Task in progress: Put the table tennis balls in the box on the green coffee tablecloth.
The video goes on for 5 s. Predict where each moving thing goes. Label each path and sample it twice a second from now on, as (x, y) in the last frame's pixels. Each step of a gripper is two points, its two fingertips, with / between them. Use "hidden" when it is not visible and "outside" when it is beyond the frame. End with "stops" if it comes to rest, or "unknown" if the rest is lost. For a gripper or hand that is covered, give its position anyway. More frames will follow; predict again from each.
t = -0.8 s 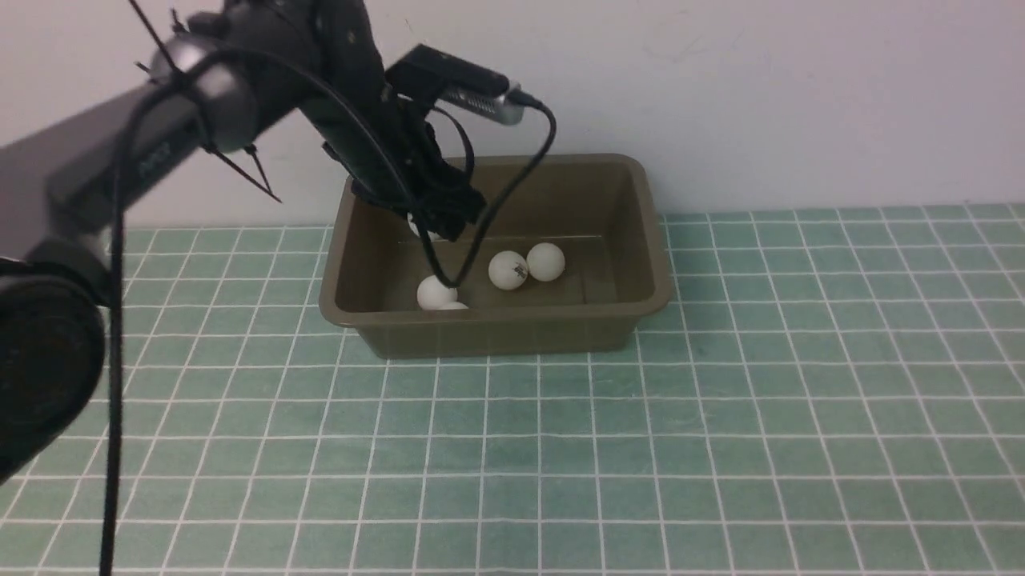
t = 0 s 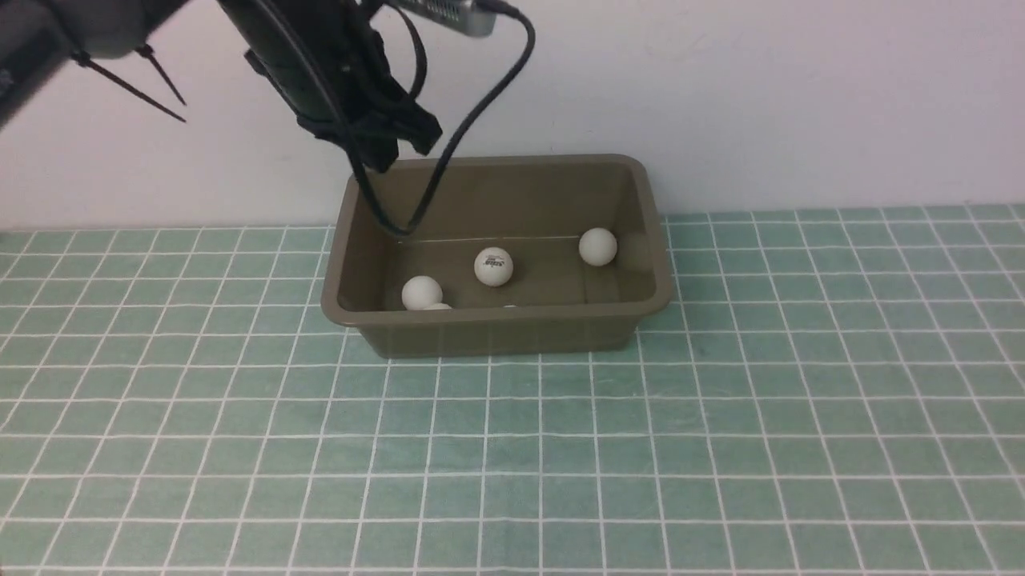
white table tennis ball: (509, 322) (535, 317) (559, 322) (553, 317) (528, 317) stops
white table tennis ball: (421, 294) (450, 291) (460, 291) stops
white table tennis ball: (597, 246) (599, 251) (596, 269) (596, 280) (591, 272) stops
black robot gripper: (381, 170)/(426, 152) (284, 61)/(370, 62) (247, 304)/(290, 232) (79, 419)/(50, 317) outside outside outside outside outside outside outside

